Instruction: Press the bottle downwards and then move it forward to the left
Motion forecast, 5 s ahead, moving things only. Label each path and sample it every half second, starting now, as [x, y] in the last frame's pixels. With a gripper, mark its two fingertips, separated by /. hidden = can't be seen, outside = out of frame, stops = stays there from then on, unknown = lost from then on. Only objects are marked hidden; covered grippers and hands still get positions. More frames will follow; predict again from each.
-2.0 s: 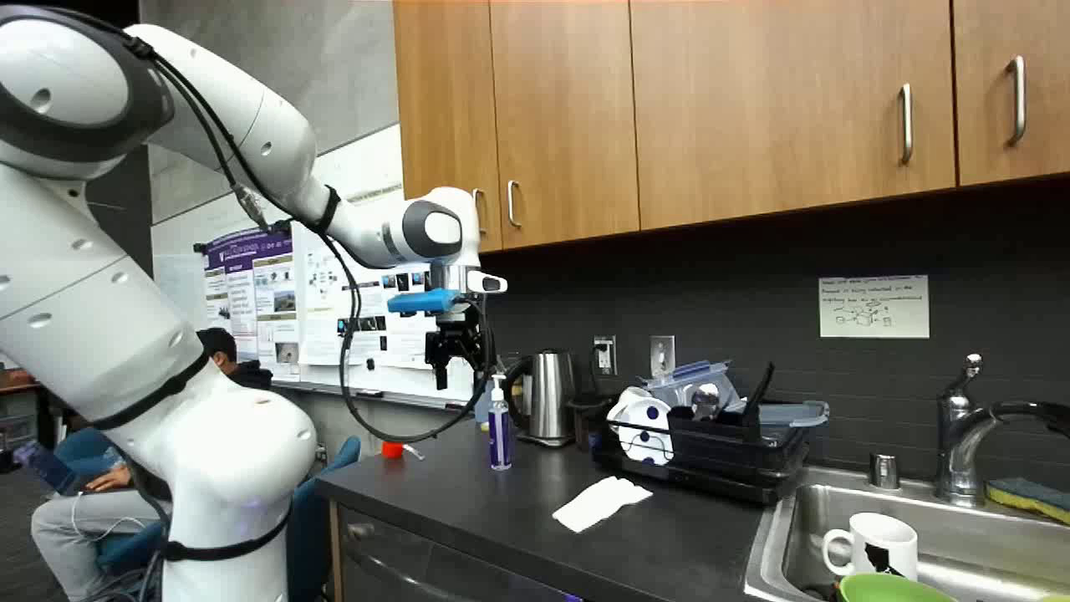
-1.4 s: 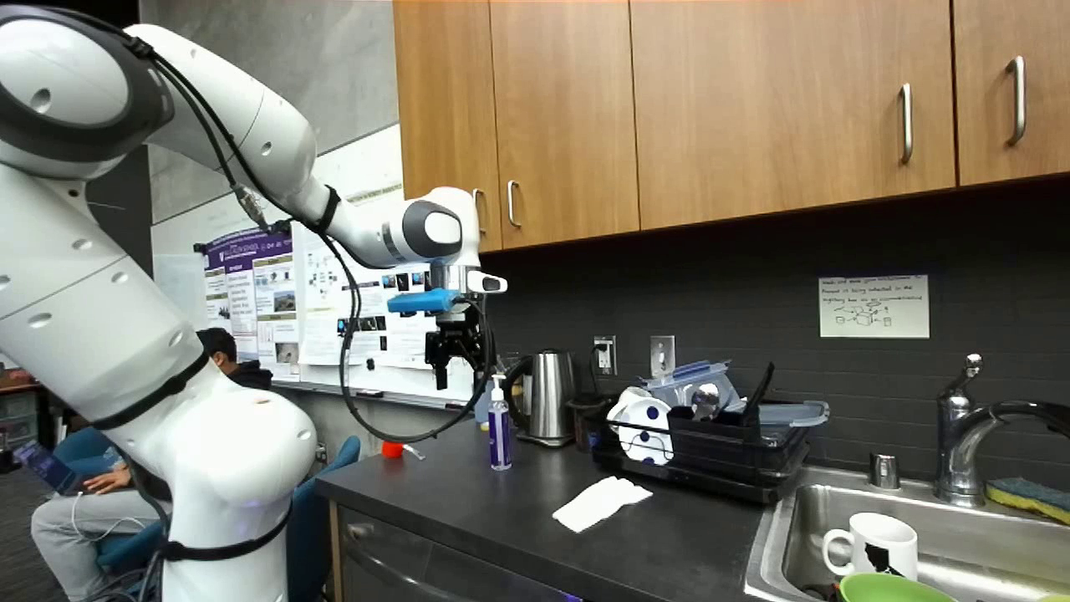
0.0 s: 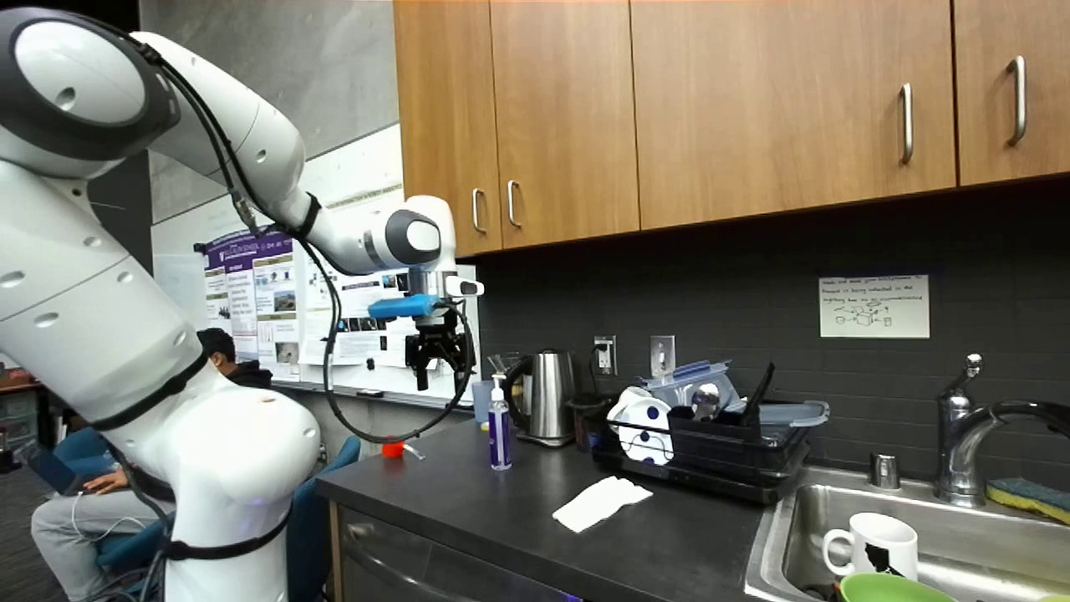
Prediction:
gripper: [461, 394]/[426, 392] [447, 383]/[416, 380] [461, 369]/[430, 367] [463, 369]/[432, 367] [470, 367]/[439, 367] [482, 365]/[451, 366] [490, 363]/[474, 364] [501, 362]/[501, 362] [502, 369]/[502, 369] stops

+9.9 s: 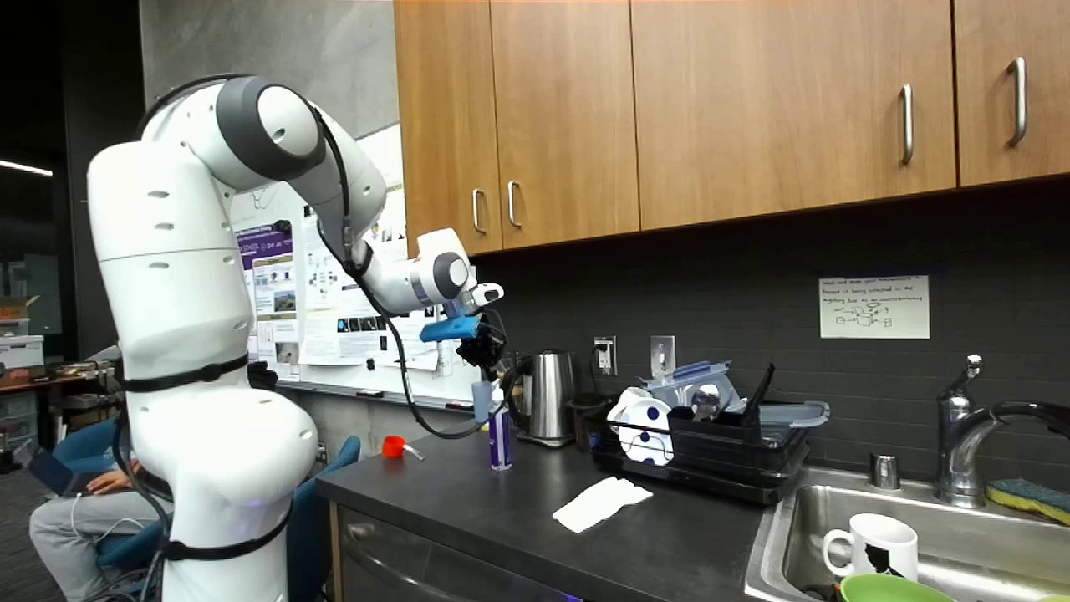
gripper: [495, 380]/[495, 380] [495, 381]/[495, 381] [495, 382]/[495, 382] [495, 382]/[495, 382] [495, 381]/[495, 381] [495, 381]/[495, 381] [493, 378]/[493, 378] [490, 374]/[490, 374] [486, 362]/[486, 362] [485, 354]/[476, 355] [492, 353]/[467, 356]

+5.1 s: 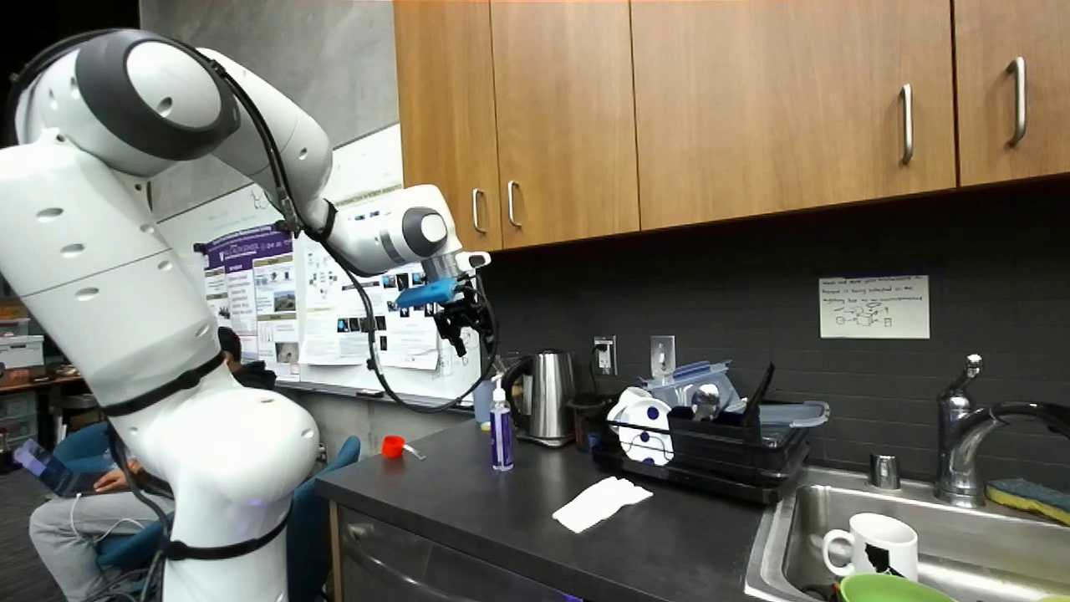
purple pump bottle: [502, 430] [502, 430] [502, 430] [502, 430] [502, 430] [499, 430] [500, 430] [490, 425] [471, 417] [452, 410] [425, 414]
gripper: [492, 354]/[465, 357] [492, 372]/[461, 374] [491, 388]/[459, 389] [497, 382]/[466, 383] [504, 384]/[477, 385] [499, 386]/[490, 386] [501, 386]/[496, 386] [498, 382]/[492, 382] [479, 366]/[474, 366] [454, 364]/[449, 364] [428, 371]/[422, 371]

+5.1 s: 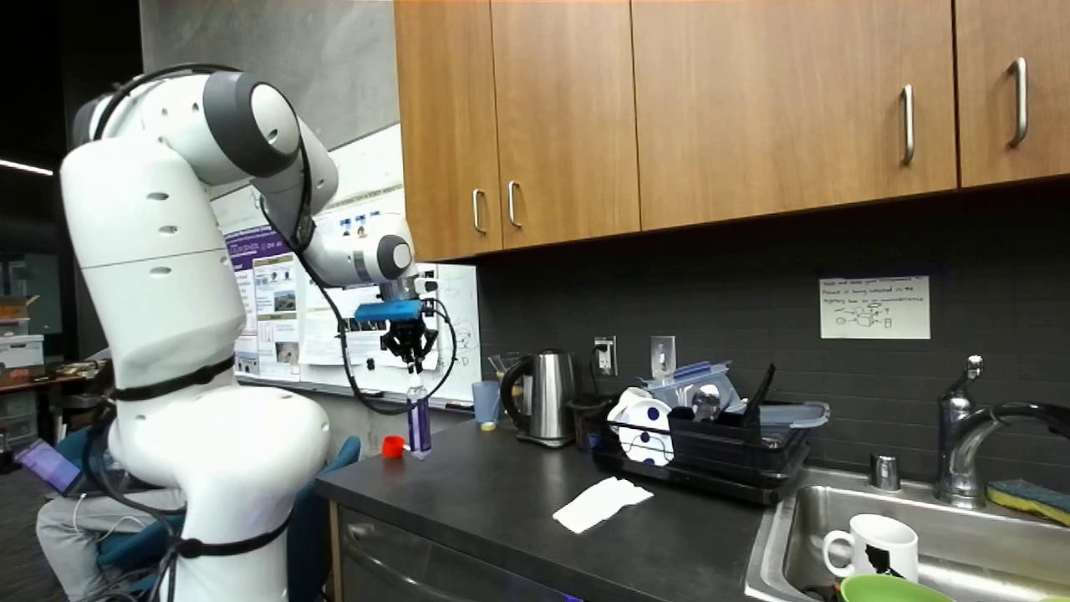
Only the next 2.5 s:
purple pump bottle: [418, 416] [398, 426] [389, 431] stops
gripper: [421, 372]/[415, 373] [401, 381]/[395, 381] [391, 387]/[385, 387] [395, 386]/[377, 387] [403, 374]/[370, 375] [417, 361]/[385, 363]

